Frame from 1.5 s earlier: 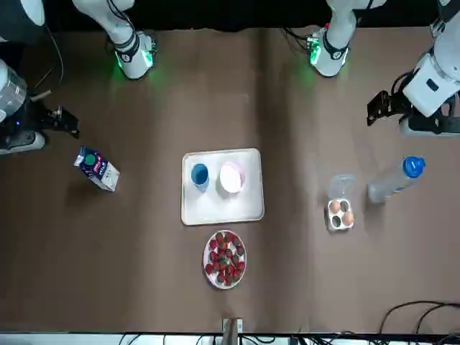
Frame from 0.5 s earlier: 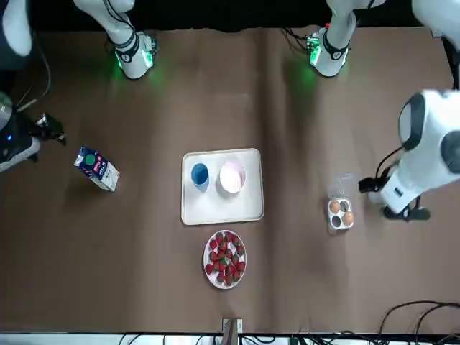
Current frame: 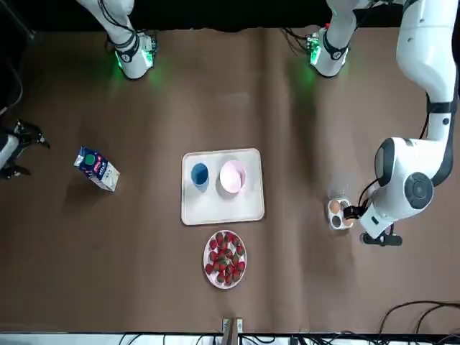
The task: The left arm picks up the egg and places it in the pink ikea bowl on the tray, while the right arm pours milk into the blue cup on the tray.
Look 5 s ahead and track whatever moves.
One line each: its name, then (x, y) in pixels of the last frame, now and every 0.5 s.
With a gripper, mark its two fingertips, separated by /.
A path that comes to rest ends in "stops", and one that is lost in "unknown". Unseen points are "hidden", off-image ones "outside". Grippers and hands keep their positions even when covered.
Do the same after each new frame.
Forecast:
left gripper: (49, 147)/(30, 173) (58, 147)/(46, 175) (68, 148)/(62, 176) (76, 149)/(76, 178) (79, 147)/(80, 179) (82, 146)/(84, 180) (84, 146)/(87, 181) (86, 147)/(89, 182) (87, 149)/(90, 183) (89, 151)/(92, 185) (93, 154)/(96, 186)
right gripper: (344, 210)/(345, 218) (343, 212)/(342, 220) (341, 214)/(340, 222) (340, 216)/(338, 224) (341, 215)/(339, 224) (341, 215)/(339, 224) (342, 214)/(341, 223) (343, 212)/(343, 220) (344, 210)/(345, 218) (327, 199)/(328, 207) (288, 179)/(289, 187)

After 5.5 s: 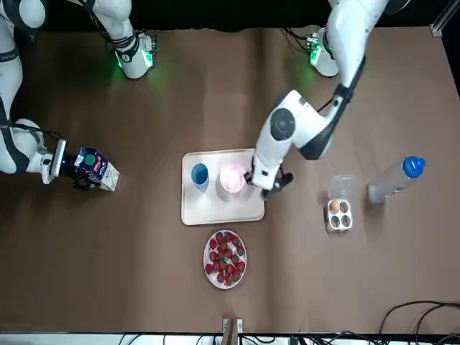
blue and white milk carton: (97, 169) (97, 170) (98, 170) (100, 172) (102, 174) (110, 174) (128, 169) (146, 165) (165, 160) (176, 160) (178, 161)
left gripper: (94, 155)/(96, 186) (95, 157)/(96, 187) (95, 158)/(96, 187) (96, 158)/(97, 189) (98, 157)/(98, 191) (105, 156)/(105, 190) (124, 154)/(123, 184) (144, 152)/(141, 178) (164, 148)/(161, 172) (176, 147)/(171, 171) (178, 147)/(173, 172)
right gripper: (245, 175)/(247, 183) (235, 175)/(245, 185) (226, 176)/(242, 188) (261, 175)/(272, 187) (297, 174)/(301, 185) (327, 168)/(327, 178) (345, 150)/(346, 161) (363, 132)/(365, 144) (369, 127)/(371, 139) stops

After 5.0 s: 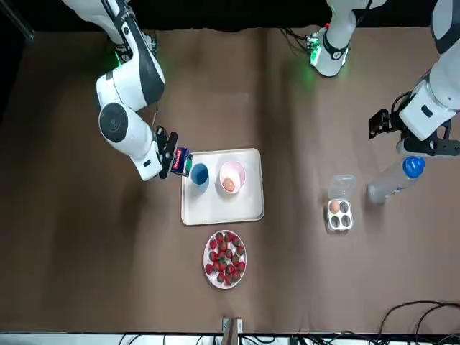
blue and white milk carton: (178, 161) (177, 162) (155, 172) (118, 177) (102, 179) (98, 178) (97, 174) (97, 170) stops
left gripper: (178, 147)/(173, 172) (177, 149)/(171, 173) (154, 158)/(148, 182) (115, 162)/(111, 191) (99, 164)/(96, 195) (96, 163)/(93, 193) (96, 161)/(95, 190) (95, 159)/(95, 187) (97, 159)/(98, 187) stops

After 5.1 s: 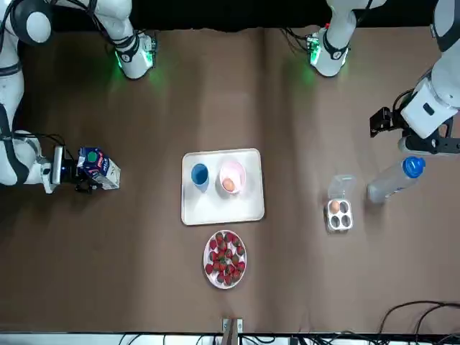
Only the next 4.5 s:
left gripper: (96, 156)/(101, 187) (88, 153)/(95, 188) (84, 157)/(87, 190) (79, 162)/(80, 193) (74, 167)/(72, 196) (66, 176)/(63, 206) (73, 176)/(64, 205) (90, 171)/(78, 194) (92, 159)/(94, 170) (87, 147)/(89, 159)

